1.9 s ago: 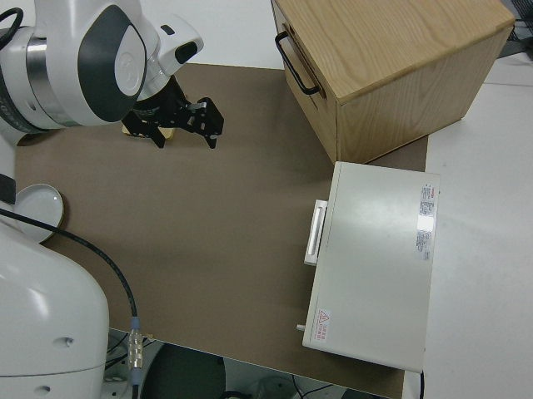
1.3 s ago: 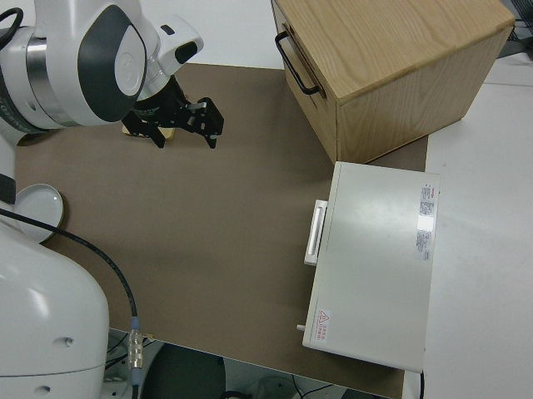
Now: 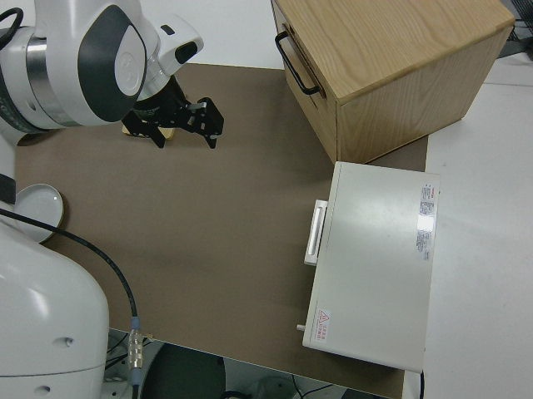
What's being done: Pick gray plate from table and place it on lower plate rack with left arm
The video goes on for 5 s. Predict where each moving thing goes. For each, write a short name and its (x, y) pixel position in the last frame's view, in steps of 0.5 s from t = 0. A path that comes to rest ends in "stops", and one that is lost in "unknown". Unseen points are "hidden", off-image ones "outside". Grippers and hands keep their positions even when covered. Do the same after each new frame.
gray plate: (35, 214) (35, 214) (35, 214) (35, 214) (35, 215) (37, 215) (38, 215) (37, 213) (28, 208) (17, 204) hidden

